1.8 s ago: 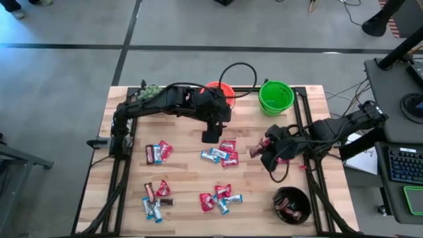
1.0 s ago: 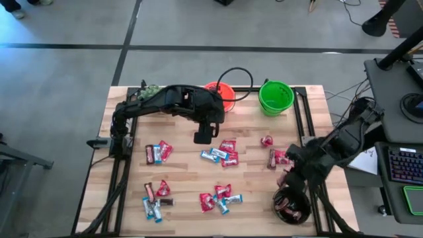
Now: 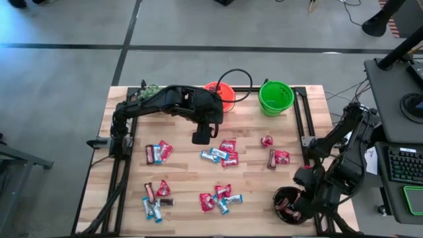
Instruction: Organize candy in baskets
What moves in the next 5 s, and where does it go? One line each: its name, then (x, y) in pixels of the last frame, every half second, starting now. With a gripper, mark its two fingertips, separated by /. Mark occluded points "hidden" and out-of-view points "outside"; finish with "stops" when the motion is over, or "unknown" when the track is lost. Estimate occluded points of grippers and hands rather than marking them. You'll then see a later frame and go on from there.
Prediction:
robot's left gripper: (214, 117)/(213, 128) (214, 118)/(212, 129) (212, 118)/(212, 128) (205, 119)/(206, 132) (200, 116)/(202, 127) (177, 119)/(181, 129) (161, 126)/(165, 135) (153, 135)/(158, 143) (158, 141)/(165, 148) (160, 145)/(166, 152) (161, 147)/(166, 154)
robot's right gripper: (302, 201)/(303, 199) (301, 201)/(304, 196) (292, 178)/(295, 173) (287, 166)/(291, 160) (287, 165)/(291, 158) (282, 154)/(286, 149) (281, 117)/(287, 113) (288, 103)/(294, 100) (287, 106)/(293, 103) (286, 109)/(292, 105) (285, 110)/(292, 106)

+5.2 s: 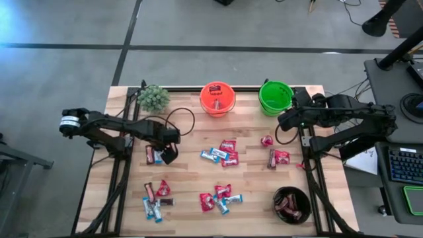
red candy packet: hidden hidden hidden (164, 150) (163, 147) hidden (192, 116) (203, 102) (213, 96) (219, 97) (222, 95)
blue and white candy bar: (157, 154) (158, 155) (158, 155) (158, 157) (158, 161) (157, 167) stops
robot's left gripper: (163, 147)/(168, 154) (162, 145)/(167, 152) (163, 146)/(168, 153) (164, 149)/(166, 151) (167, 148)/(167, 148) (183, 135)/(183, 135) (195, 111)/(195, 111) (206, 95)/(206, 95) (215, 91)/(215, 91) (226, 93)/(226, 93) (230, 94)/(230, 94)
robot's right gripper: (285, 110)/(291, 106) (284, 111)/(290, 107) (284, 112)/(290, 108) (284, 112)/(290, 108) (284, 112)/(290, 108) (281, 114)/(286, 110) (257, 121)/(259, 115) (239, 118)/(242, 112) (225, 113)/(228, 106) (223, 105)/(226, 99) (224, 99)/(227, 94)

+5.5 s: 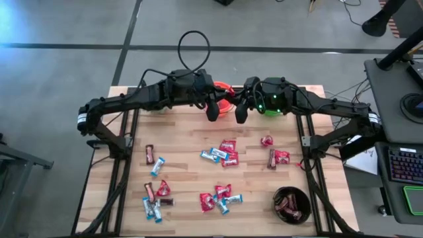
red candy packet: (226, 93) (226, 92) (230, 89) (243, 83) (257, 71) (264, 66) hidden (284, 89) (282, 92) (272, 101) (270, 103)
robot's left gripper: (231, 93)/(231, 93) (229, 92)/(230, 95) (220, 79)/(223, 89) (197, 78)/(200, 86) (186, 64)/(190, 71) (177, 44)/(181, 49) (170, 34)/(175, 39) (170, 34)/(175, 39) (171, 36)/(176, 41) (172, 35)/(177, 40) (170, 39)/(176, 46)
robot's right gripper: (226, 95)/(227, 95) (227, 96)/(227, 96) (232, 93)/(232, 93) (244, 86)/(244, 86) (257, 74)/(257, 74) (263, 69)/(264, 69) (271, 75)/(271, 75) (280, 87)/(280, 87) (282, 92)/(284, 91) (280, 90)/(285, 88) (279, 84)/(284, 82)

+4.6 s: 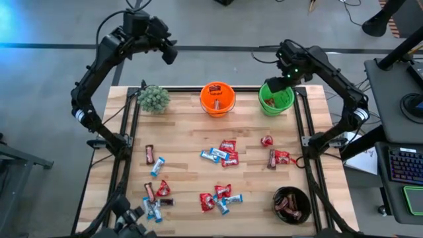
robot's left gripper: (172, 36)/(176, 42) (171, 41)/(177, 49) (189, 74)/(191, 81) (194, 81)/(196, 89) (200, 99)/(199, 106) (200, 129)/(198, 136) (207, 136)/(206, 142) (218, 144)/(217, 153) (219, 163)/(218, 172) (221, 172)/(222, 181) (223, 177)/(223, 186)

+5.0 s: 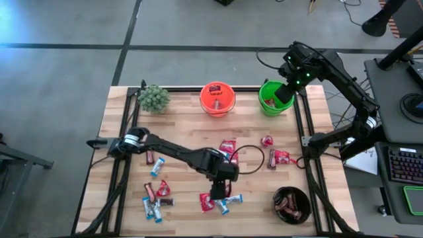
red candy packet: (223, 191) (223, 191) (224, 191) hidden hidden hidden hidden hidden (211, 104) (212, 93) (216, 81)
robot's left gripper: (223, 177)/(223, 186) (223, 180)/(224, 189) (225, 186)/(225, 195) (224, 186)/(225, 191) (221, 190)/(221, 190) (221, 179)/(221, 179) (217, 150)/(217, 150) (214, 128)/(214, 128) (207, 102)/(207, 102) (208, 87)/(208, 87) (216, 77)/(216, 77)
robot's right gripper: (281, 94)/(285, 90) (281, 94)/(285, 90) (281, 94)/(285, 90) (282, 94)/(286, 90) (283, 94)/(287, 90) (283, 94)/(287, 89) (282, 92)/(285, 88) (279, 89)/(282, 85) (277, 87)/(280, 84) (258, 79)/(261, 77) (239, 81)/(242, 77)

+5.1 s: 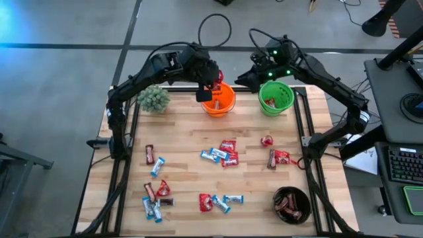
red candy packet: (217, 79) (219, 79) (219, 79) (219, 79) (221, 80) (226, 81) hidden hidden hidden (273, 103) (273, 103)
robot's left gripper: (216, 77)/(216, 77) (218, 76)/(218, 76) (220, 77)/(220, 77) (220, 77)/(220, 77) (220, 75)/(220, 79) (211, 73)/(211, 81) (200, 81)/(201, 89) (198, 83)/(199, 90) (196, 81)/(197, 88) (194, 77)/(195, 87) (190, 80)/(192, 88)
robot's right gripper: (235, 81)/(238, 78) (225, 80)/(227, 77) (221, 80)/(224, 76) (222, 77)/(222, 77) (222, 77)/(222, 77) (234, 82)/(235, 82) (257, 85)/(257, 85) (274, 86)/(274, 85) (282, 86)/(283, 85) (280, 87)/(284, 84) (278, 85)/(282, 82)

